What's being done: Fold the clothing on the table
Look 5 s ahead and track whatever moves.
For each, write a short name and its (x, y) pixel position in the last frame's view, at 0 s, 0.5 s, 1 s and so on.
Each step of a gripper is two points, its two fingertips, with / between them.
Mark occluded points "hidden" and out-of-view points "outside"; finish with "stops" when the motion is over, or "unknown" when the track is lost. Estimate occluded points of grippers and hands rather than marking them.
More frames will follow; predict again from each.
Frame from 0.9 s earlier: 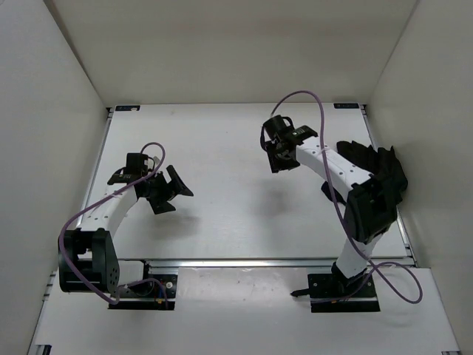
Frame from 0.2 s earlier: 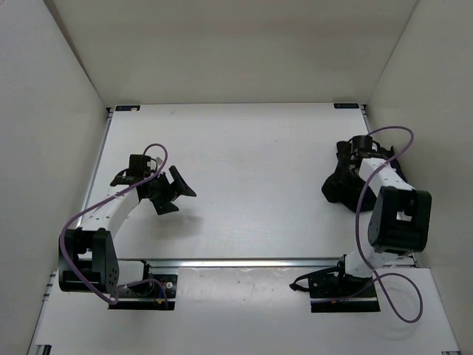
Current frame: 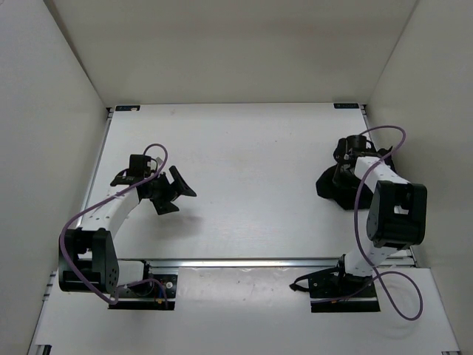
black pleated skirt: (353, 176) (258, 143) (251, 201) (251, 203) (253, 203) (253, 197) (249, 172) (241, 180) (239, 149) (242, 166) (244, 176)
left gripper: (197, 195)/(179, 210) (183, 173)/(168, 189) (190, 174)/(174, 189) (208, 226)/(198, 243) (225, 236)/(218, 245) (221, 230)/(217, 233) (210, 152)/(205, 157) (212, 150)/(207, 154) (210, 168)/(205, 174) (204, 198)/(194, 207) (210, 216)/(203, 223)
right gripper: (335, 180)/(343, 182) (282, 111)/(285, 117) (302, 199)/(320, 214) (307, 219)/(322, 229) (309, 234)/(313, 238) (305, 226)/(309, 230) (309, 157)/(313, 163) (297, 148)/(301, 153) (297, 162)/(301, 167) (297, 193)/(305, 202) (294, 210)/(300, 216)

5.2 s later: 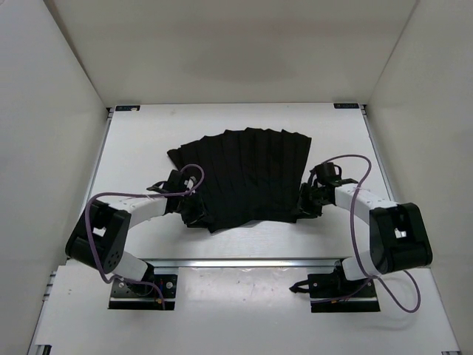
black pleated skirt: (244, 176) (245, 190) (246, 193) (249, 180) (249, 179) (249, 180) (248, 180) (247, 180) (244, 180) (240, 180) (238, 181)
left gripper: (214, 220)/(208, 226) (207, 232)/(203, 236) (202, 218)/(196, 223) (201, 158)/(188, 170) (195, 175)/(186, 187) (206, 186)/(198, 194) (218, 195)/(212, 200) (222, 200)/(217, 204) (217, 200)/(212, 204) (212, 200)/(208, 205) (208, 198)/(202, 206)
right gripper: (293, 212)/(297, 217) (293, 228)/(297, 233) (293, 216)/(300, 222) (293, 156)/(307, 165) (308, 182)/(317, 200) (290, 179)/(297, 191) (270, 174)/(276, 179) (252, 175)/(258, 177) (237, 182)/(244, 185) (222, 190)/(230, 194) (227, 193)/(236, 198)

